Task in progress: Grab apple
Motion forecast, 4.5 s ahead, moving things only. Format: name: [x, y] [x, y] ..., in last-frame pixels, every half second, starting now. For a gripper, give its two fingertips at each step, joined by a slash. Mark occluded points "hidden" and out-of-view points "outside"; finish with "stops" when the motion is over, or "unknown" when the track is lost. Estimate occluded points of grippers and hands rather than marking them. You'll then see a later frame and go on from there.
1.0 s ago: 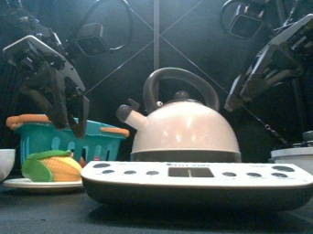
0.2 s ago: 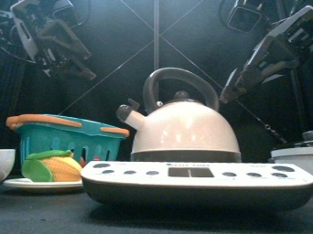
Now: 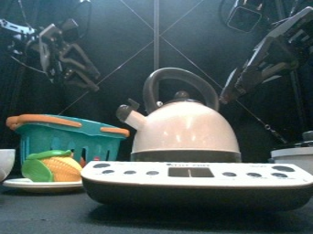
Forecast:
left gripper: [97, 89]/[99, 75] [86, 131]/[92, 123] [83, 145]/[91, 140] [82, 150]/[92, 146] [81, 155]/[94, 152] [78, 152]/[93, 150] [74, 149]/[90, 146] [74, 156]/[91, 153] [74, 163]/[91, 160] [80, 161]/[94, 158]
right gripper: [220, 101]/[224, 104] [220, 104]/[224, 108] [220, 105]/[225, 109] [220, 106]/[225, 109] [221, 107]/[225, 110] [221, 107]/[225, 110] stops

